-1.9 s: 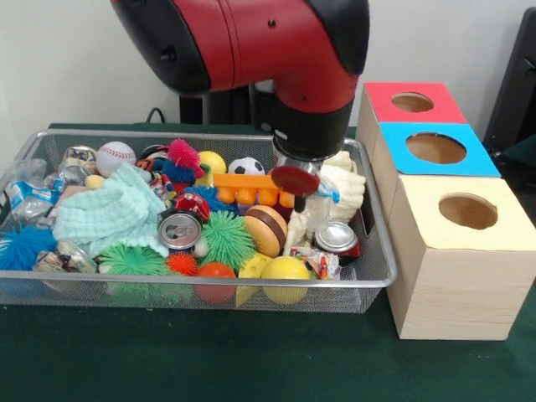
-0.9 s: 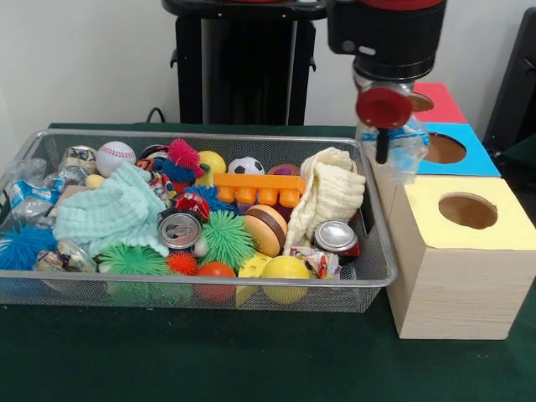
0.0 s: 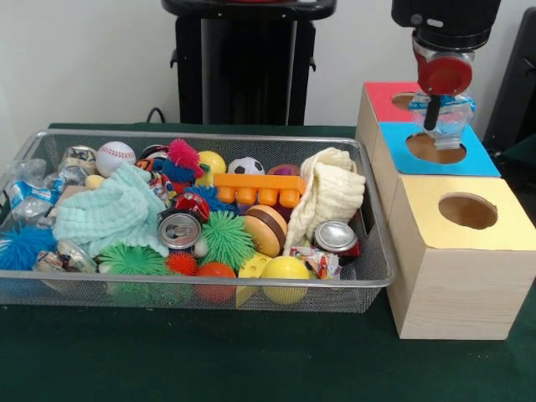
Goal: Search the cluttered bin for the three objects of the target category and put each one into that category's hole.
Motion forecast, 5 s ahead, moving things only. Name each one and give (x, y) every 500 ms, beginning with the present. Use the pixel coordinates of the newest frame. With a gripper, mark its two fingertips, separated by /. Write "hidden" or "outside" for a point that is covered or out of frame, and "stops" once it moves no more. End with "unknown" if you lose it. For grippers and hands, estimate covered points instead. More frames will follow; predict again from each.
crushed clear plastic bottle with blue label: (442, 112) (416, 122) (420, 125) (424, 127) (431, 130) hidden hidden hidden hidden hidden hidden
gripper: (435, 120)/(435, 123) (409, 129)/(409, 133) (412, 137)/(411, 140) (413, 137)/(412, 140) (420, 138)/(419, 141) (440, 128)/(435, 145) (446, 119)/(438, 135) (364, 112)/(348, 127) (204, 108)/(175, 120) (106, 117)/(73, 127) (89, 148)/(56, 158)

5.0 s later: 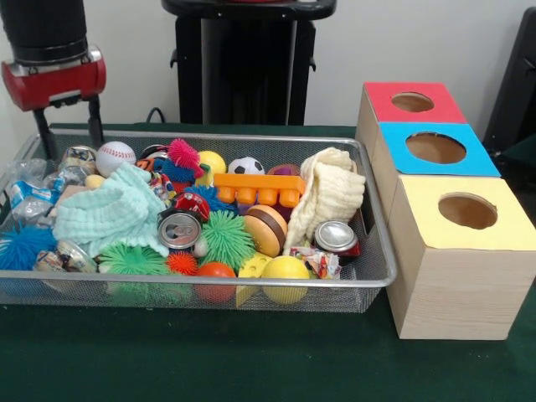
crushed clear plastic bottle with blue label: (31, 191) (31, 191) (31, 191) (31, 191) (32, 190) (33, 190) (33, 189) (36, 188) (36, 188) (36, 187) (29, 135)
gripper: (90, 147)/(57, 157) (46, 165)/(13, 173) (14, 169)/outside (27, 184)/outside (40, 190)/(10, 201) (45, 192)/(15, 202) (34, 188)/(6, 198) (47, 195)/(20, 206) (39, 202)/(23, 208) (28, 204)/(28, 204) (22, 155)/(22, 155)

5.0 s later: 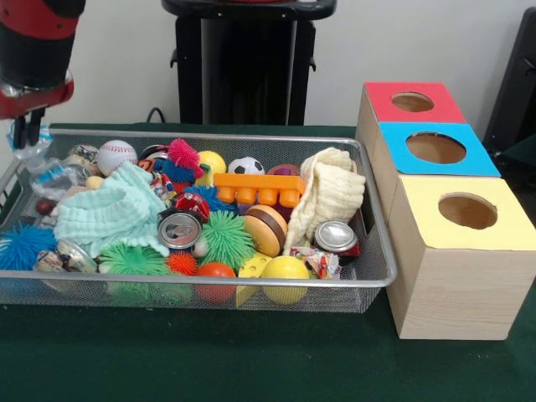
crushed clear plastic bottle with blue label: (29, 135) (74, 103) (145, 87) (250, 80) (339, 76) (401, 79) (426, 104) (422, 122) (423, 130) (431, 131) hidden
gripper: (22, 152)/(22, 152) (52, 108)/(52, 108) (134, 91)/(134, 91) (261, 89)/(261, 89) (353, 82)/(353, 82) (411, 82)/(411, 82) (438, 109)/(438, 109) (428, 130)/(428, 130) (429, 140)/(429, 140) (444, 136)/(437, 140) (470, 129)/(450, 139)

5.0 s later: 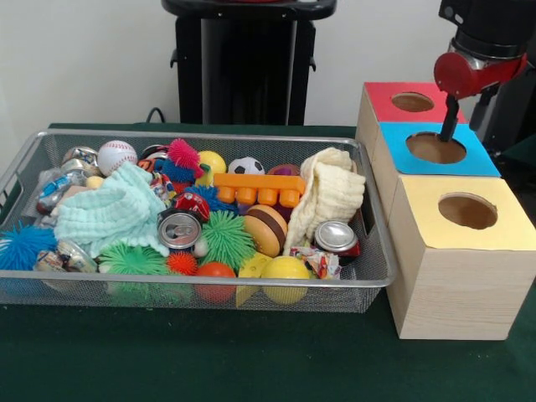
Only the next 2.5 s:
gripper: (466, 130)/(447, 140) (470, 125)/(449, 134) (369, 123)/(340, 129) (186, 123)/(152, 127) (113, 132)/(82, 140) (129, 160)/(101, 172)

